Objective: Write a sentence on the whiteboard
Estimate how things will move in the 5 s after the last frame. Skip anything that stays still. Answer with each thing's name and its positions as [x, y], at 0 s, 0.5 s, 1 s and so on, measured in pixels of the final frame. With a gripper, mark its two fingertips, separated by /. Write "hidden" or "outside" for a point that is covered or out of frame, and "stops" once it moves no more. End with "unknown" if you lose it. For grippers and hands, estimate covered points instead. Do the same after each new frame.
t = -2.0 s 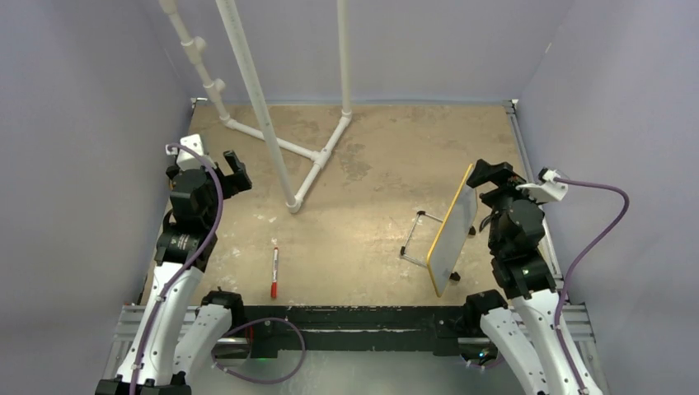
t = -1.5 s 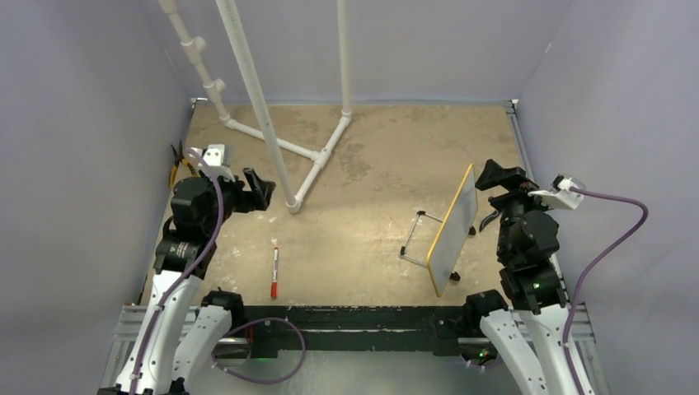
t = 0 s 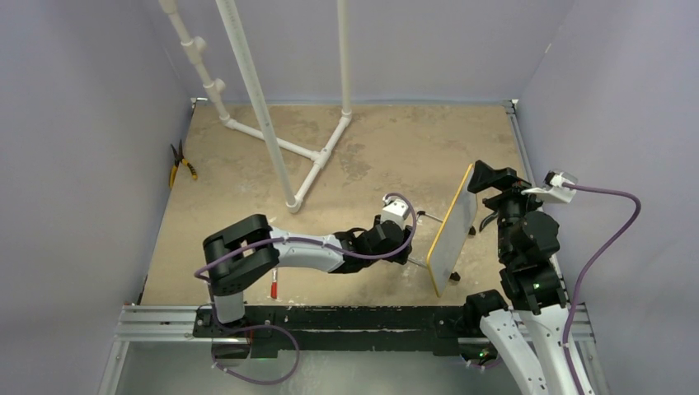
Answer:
yellow-framed whiteboard: [453, 230] [453, 230] [446, 226] [435, 221] [412, 208] [388, 197] [374, 187] stops
robot's left gripper: [394, 241]/[410, 248] [398, 242]/[411, 247] [404, 240]/[407, 242] [397, 235]/[399, 236] [371, 217]/[372, 218] [352, 203]/[353, 204] [340, 192]/[343, 194] [332, 179]/[347, 188] [309, 192]/[329, 197] [279, 248]/[298, 243] [266, 261]/[282, 256]
robot's right gripper: [480, 160]/[510, 175] [478, 160]/[508, 174] [478, 160]/[508, 174] [478, 160]/[508, 174] [478, 160]/[508, 174] [476, 160]/[506, 174] [473, 160]/[503, 173] [471, 160]/[502, 173] [469, 160]/[500, 172] [459, 159]/[490, 168] [457, 159]/[488, 166]

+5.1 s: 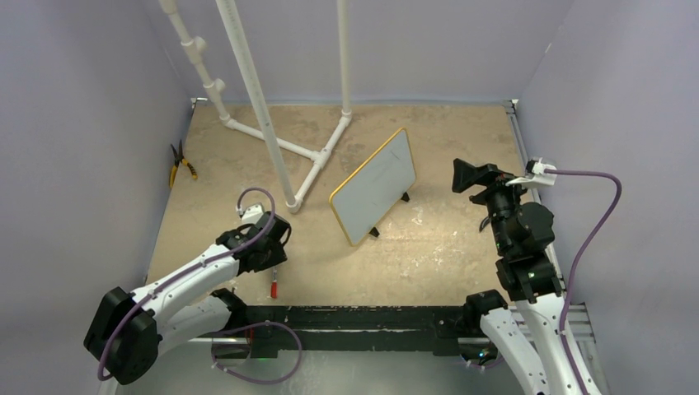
white marker with red end: [275, 270] [278, 266] [281, 262] [295, 241] [311, 237] [325, 232] [327, 230] [328, 230] [332, 225] [333, 222] [334, 220]
red marker cap: [274, 290] [279, 287] [284, 283] [293, 264] [305, 262] [319, 257] [321, 255] [323, 255] [326, 252] [327, 248] [327, 245]
robot's left gripper: [267, 261]/[279, 257] [270, 263]/[275, 262] [278, 256]/[280, 256] [297, 229]/[299, 230] [317, 228]/[318, 230] [328, 223]/[329, 224] [329, 220]/[330, 221] [327, 219]/[333, 231] [327, 235]/[333, 247] [332, 243]/[333, 246] [333, 239]/[333, 241]
robot's right gripper: [458, 158]/[488, 165] [458, 157]/[489, 164] [451, 159]/[481, 163] [407, 179]/[426, 171] [360, 205]/[368, 193] [335, 212]/[340, 199] [322, 215]/[324, 210] [325, 208]/[326, 207] [331, 204]/[331, 203] [332, 202]/[332, 202] [327, 213]/[329, 209]

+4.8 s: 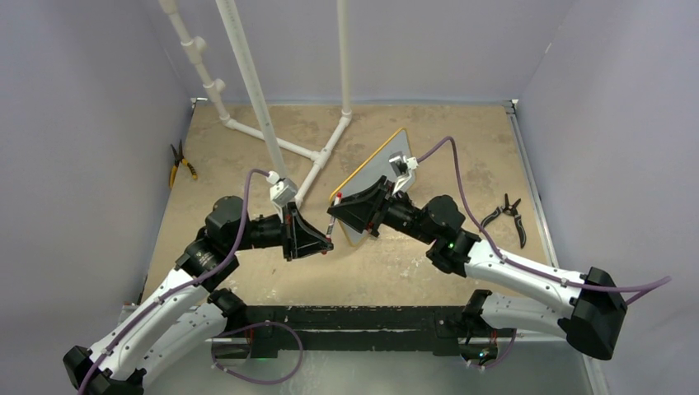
white marker with red end: [333, 220] [336, 219] [341, 215] [353, 196] [380, 167] [394, 168] [392, 175] [388, 181] [381, 190] [375, 198] [371, 202]
red marker cap: [327, 245] [327, 244] [329, 238] [331, 247] [326, 261] [316, 257] [313, 261] stops
robot's left gripper: [332, 241]/[333, 243] [332, 239]/[333, 241] [334, 235]/[335, 238] [336, 246]/[337, 248] [337, 253]/[338, 255] [312, 253]/[314, 253] [301, 256]/[311, 256] [296, 221]/[315, 225] [334, 195]/[347, 210] [362, 206]/[369, 223] [370, 215]/[370, 218]
robot's right gripper: [328, 209]/[331, 204] [329, 211]/[330, 210] [340, 206]/[340, 205] [348, 190]/[349, 189] [375, 159]/[376, 159] [394, 164]/[395, 164] [390, 170]/[391, 170] [390, 173]/[390, 173] [378, 188]/[379, 188] [372, 195]/[372, 194] [368, 197]/[368, 197]

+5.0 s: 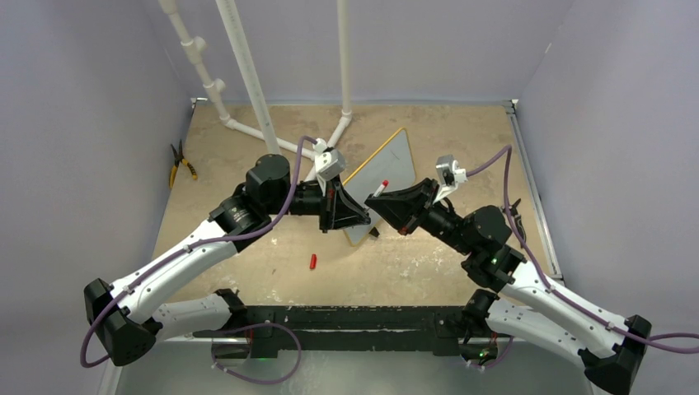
white marker with red end: [371, 202] [370, 226] [367, 256] [366, 260] [367, 261] [370, 261] [381, 240] [393, 219] [384, 213] [377, 211] [372, 210]
robot's left gripper: [370, 216]/[370, 219] [360, 240]/[360, 243] [359, 267]/[359, 269] [360, 273]/[359, 275] [360, 273]/[360, 276] [362, 270]/[362, 273] [351, 221]/[360, 246] [323, 183]/[343, 198] [330, 193]/[340, 199] [333, 197]/[337, 200] [335, 197]/[337, 198]
robot's right gripper: [368, 198]/[368, 197] [367, 215]/[382, 197] [366, 256]/[372, 240] [362, 262]/[366, 250] [364, 263]/[366, 257] [368, 260]/[368, 258] [380, 240]/[381, 238] [394, 216]/[396, 215] [381, 210]/[383, 209] [374, 207]/[376, 206] [369, 206]/[371, 204]

